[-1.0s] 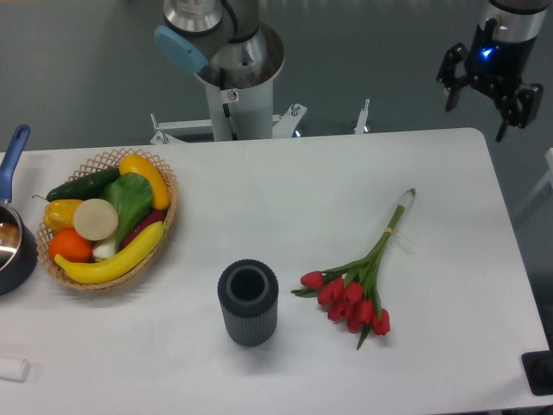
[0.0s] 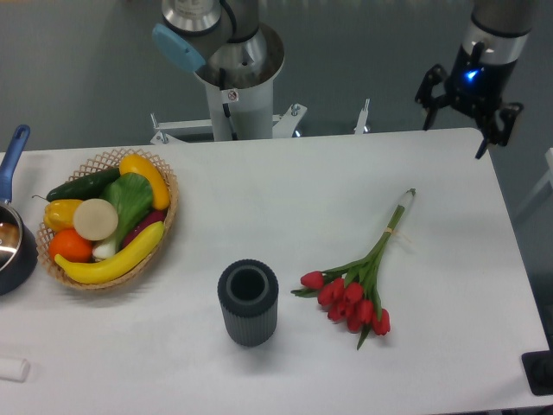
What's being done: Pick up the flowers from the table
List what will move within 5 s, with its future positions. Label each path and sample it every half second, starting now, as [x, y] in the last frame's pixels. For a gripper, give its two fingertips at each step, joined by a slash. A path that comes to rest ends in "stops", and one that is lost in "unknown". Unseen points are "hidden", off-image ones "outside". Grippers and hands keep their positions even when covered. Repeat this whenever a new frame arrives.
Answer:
bunch of red tulips: [359, 278] [359, 278] [359, 278] [359, 278] [359, 278] [359, 278] [359, 278] [358, 278] [358, 277] [369, 275] [387, 271]
gripper: [481, 151]/[432, 126] [440, 193]/[393, 169] [426, 222]/[382, 200] [405, 249]/[364, 225] [398, 266]/[359, 242] [390, 264]/[352, 240] [386, 272]/[350, 248] [380, 268]/[361, 256] [379, 265]/[369, 259] [391, 262]/[381, 257] [398, 261]/[384, 256]

